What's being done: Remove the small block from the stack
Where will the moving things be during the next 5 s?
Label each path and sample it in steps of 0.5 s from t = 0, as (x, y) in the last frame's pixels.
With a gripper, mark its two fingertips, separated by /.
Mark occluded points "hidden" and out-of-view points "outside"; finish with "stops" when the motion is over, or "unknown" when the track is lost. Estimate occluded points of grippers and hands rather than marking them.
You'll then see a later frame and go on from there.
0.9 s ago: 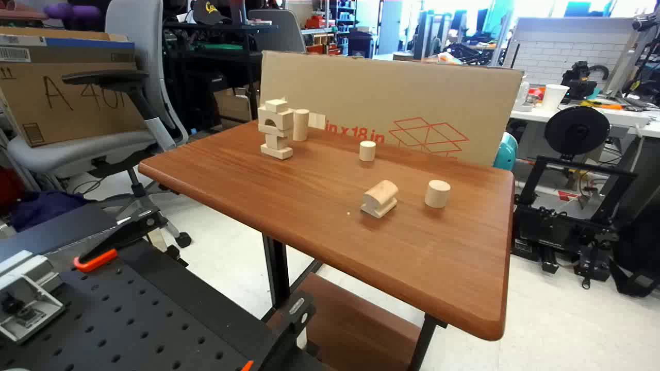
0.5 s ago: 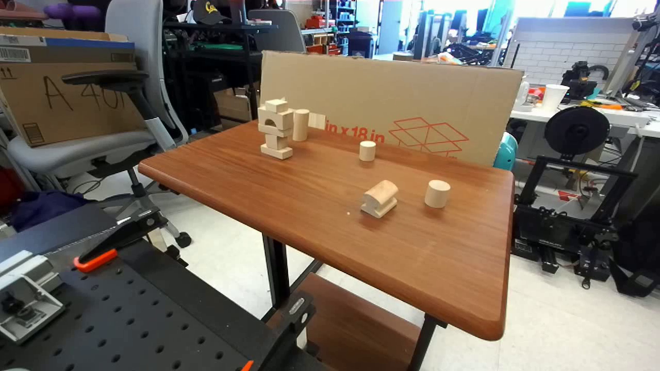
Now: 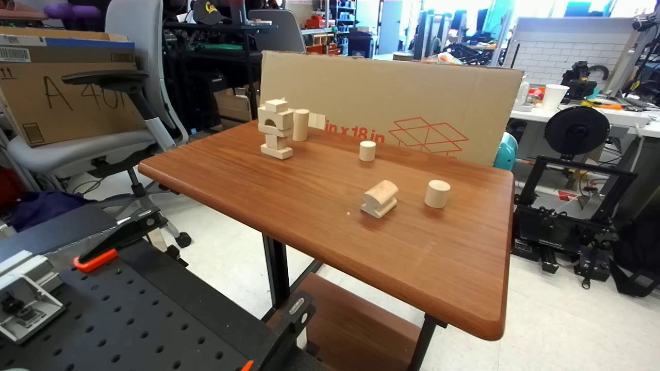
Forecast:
small wooden block: (276, 106) (276, 106) (276, 106) (276, 106) (276, 106) (276, 106) (276, 106) (276, 105) (274, 103) (266, 78) (249, 87)
gripper: outside outside outside (276, 26)/(227, 25) (286, 61)/(242, 58) (290, 85)/(249, 79) (292, 101)/(253, 94) (288, 106)/(262, 101) (282, 103)/(269, 101) (277, 77)/(264, 75) (259, 78)/(245, 76)

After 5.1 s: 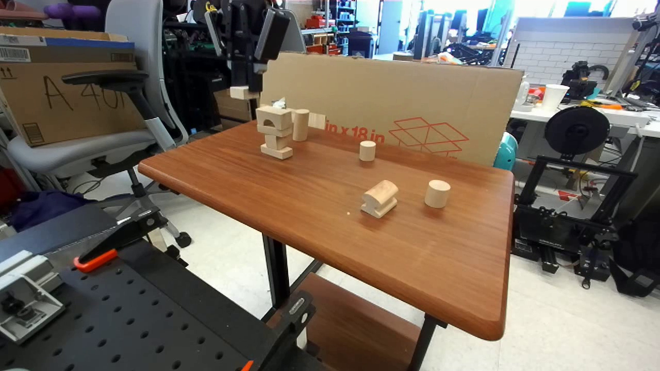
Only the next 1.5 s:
small wooden block: (243, 93) (243, 138) (245, 158) (248, 166)
gripper: (255, 91)/(241, 89) (251, 135)/(237, 133) (255, 164)/(242, 164) (263, 156)/(237, 156)

